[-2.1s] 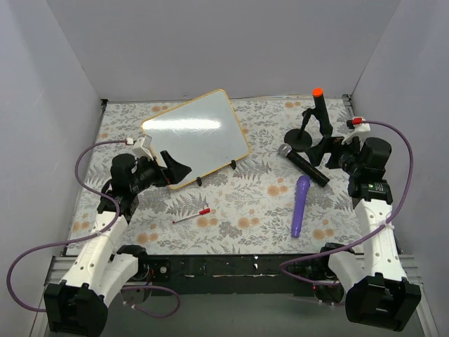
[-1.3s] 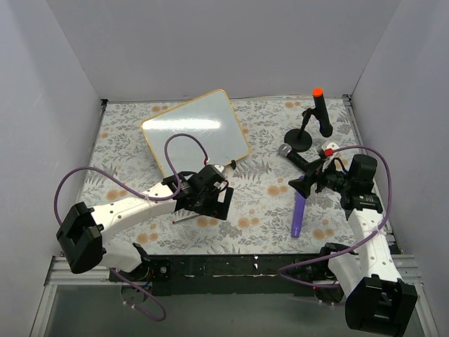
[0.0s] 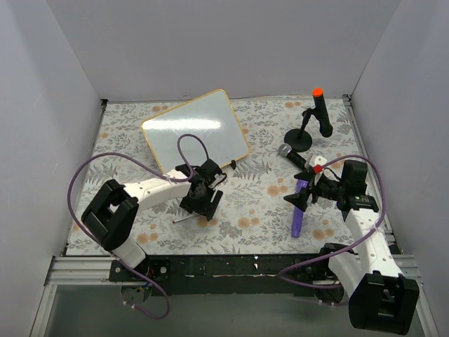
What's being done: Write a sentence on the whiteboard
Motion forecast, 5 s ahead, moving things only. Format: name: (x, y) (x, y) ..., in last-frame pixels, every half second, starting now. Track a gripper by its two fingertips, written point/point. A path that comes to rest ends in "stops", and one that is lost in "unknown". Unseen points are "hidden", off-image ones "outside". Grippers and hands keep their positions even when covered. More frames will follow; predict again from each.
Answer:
white marker pen: (189, 217) (189, 221) (203, 229) (207, 229) (207, 230) (215, 226) (240, 210) (260, 197) (267, 194) (267, 197) (268, 208)
red marker cap: hidden hidden (210, 213) (214, 214) (214, 214) (220, 209) (242, 193) (258, 179) (260, 179) (256, 185) hidden
robot's left gripper: (191, 213)/(208, 219) (195, 215)/(201, 218) (211, 210)/(217, 212) (212, 211)/(219, 213) (211, 214)/(216, 215) (215, 214)/(218, 215) (244, 189)/(246, 189) (260, 176)/(262, 175) (256, 176)/(264, 174) (242, 175)/(250, 186) (259, 197)/(264, 205)
robot's right gripper: (283, 196)/(293, 176) (283, 198)/(293, 179) (283, 200)/(292, 181) (283, 201)/(292, 181) (283, 201)/(292, 181) (282, 202)/(291, 182) (268, 206)/(271, 189) (261, 198)/(266, 188) (261, 197)/(261, 196) (261, 204)/(261, 204) (262, 212)/(261, 211)

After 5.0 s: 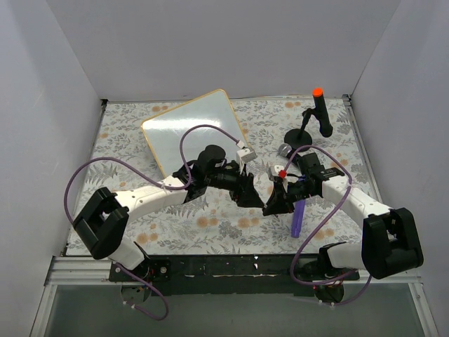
white marker pen: (268, 209) (268, 208) (258, 204) (255, 188) (262, 183) (263, 182) (263, 182) (264, 185) (263, 185) (260, 186) (254, 186)
red marker cap: hidden hidden hidden (237, 187) (243, 183) (245, 182) (245, 182) (245, 184) (245, 185) (242, 186) (236, 188)
robot's left gripper: (258, 196)/(264, 204) (259, 200)/(260, 202) (245, 202)/(246, 203) (241, 187)/(241, 189) (248, 182)/(248, 184) (249, 182)/(250, 184) (249, 182)/(250, 184) (249, 184)/(250, 186) (249, 183)/(250, 185) (248, 186)/(249, 187) (244, 185)/(245, 187)
robot's right gripper: (262, 212)/(261, 211) (262, 212)/(262, 212) (266, 206)/(264, 192) (266, 190)/(261, 176) (260, 195)/(256, 186) (257, 191)/(255, 186) (256, 188)/(254, 185) (255, 188)/(254, 186) (255, 188)/(254, 185) (255, 191)/(253, 187) (256, 193)/(253, 186)

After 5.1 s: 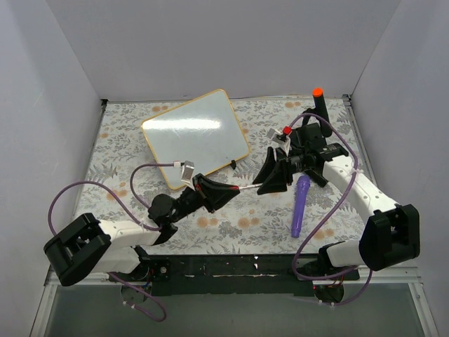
white marker pen: (253, 186) (240, 173) (243, 173) (246, 178) (255, 187) (259, 194) (259, 195) (258, 187) (260, 177) (260, 171) (261, 169)
red marker cap: (234, 188) (222, 179) (225, 178) (229, 183) (240, 192) (244, 200) (245, 203) (244, 199) (248, 191) (249, 187) (250, 186)
robot's left gripper: (238, 187)/(239, 189) (226, 178)/(227, 179) (229, 177)/(229, 178) (219, 170)/(225, 182) (237, 186)/(245, 207) (250, 205)/(252, 214) (250, 208)/(251, 210) (249, 201)/(250, 203) (255, 197)/(256, 198) (256, 189)/(257, 191) (259, 190)/(260, 192)
robot's right gripper: (256, 191)/(252, 183) (246, 177)/(241, 168) (240, 175)/(239, 173) (245, 178)/(245, 177) (259, 191)/(259, 190) (260, 194)/(260, 193) (261, 199)/(259, 190) (263, 183)/(259, 171) (257, 183)/(254, 174) (255, 178)/(254, 175) (255, 177)/(253, 173)

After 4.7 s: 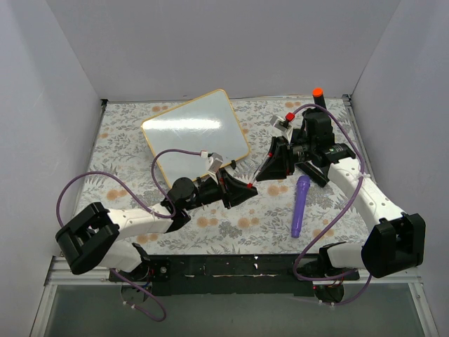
white marker pen: (260, 169) (262, 169) (262, 171) (282, 170) (302, 166) (307, 167) (308, 167) (306, 171) stops
red marker cap: (249, 186) (251, 187) (252, 188) (250, 196) (259, 196) (283, 197) stops
robot's left gripper: (257, 189)/(258, 191) (259, 189)/(260, 191) (258, 191)/(259, 193) (248, 207)/(249, 208) (261, 201)/(263, 201) (263, 190)/(273, 191) (227, 165)/(247, 170) (146, 145)/(163, 138) (136, 147)/(150, 136) (152, 146)/(157, 140) (158, 142)/(158, 140)
robot's right gripper: (255, 178)/(253, 175) (255, 176)/(253, 173) (259, 170)/(258, 169) (281, 160)/(282, 159) (300, 162)/(300, 161) (304, 164)/(304, 163) (304, 165)/(305, 164) (303, 168)/(304, 166) stops

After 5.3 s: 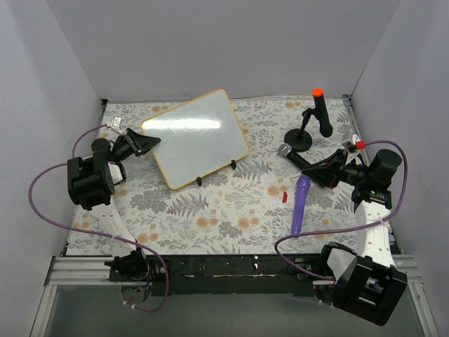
white marker pen: (306, 173) (306, 173) (306, 173) (306, 173) (306, 173) (306, 172) (307, 171) (308, 169) (308, 167) (302, 166) (278, 169)
yellow-framed whiteboard: (196, 138) (197, 137) (195, 135) (193, 128) (204, 128) (223, 136) (227, 145) (232, 155) (236, 163) stops
robot's left gripper: (159, 141)/(160, 139) (161, 140)/(162, 139) (162, 135)/(162, 135) (159, 130)/(160, 130) (164, 119)/(164, 119) (185, 135)/(186, 136) (196, 151)/(197, 151) (202, 157)/(202, 157) (206, 162)/(206, 162) stops
robot's right gripper: (303, 169)/(303, 168) (302, 169)/(303, 168) (302, 169)/(303, 168) (302, 169)/(303, 168) (302, 169)/(303, 168) (303, 169)/(303, 168) (303, 169)/(303, 168) (302, 170)/(302, 169) (306, 161)/(307, 160) (302, 164)/(303, 163) (260, 174)/(260, 172)

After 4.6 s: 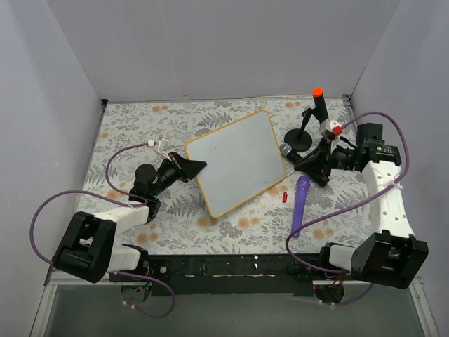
white marker pen: (300, 166) (271, 171) (257, 165) (255, 154) (253, 156) (251, 160) (248, 166) (248, 168) (247, 163) (239, 153) (226, 149)
robot's right gripper: (293, 166)/(294, 164) (252, 175)/(252, 173) (247, 165)/(247, 163) (245, 159)/(245, 157) (244, 160)/(244, 158) (241, 165)/(241, 163) (240, 169)/(239, 168) (240, 169)/(240, 167) (241, 166)/(241, 164) (231, 159)/(230, 157) (216, 151)/(216, 149)

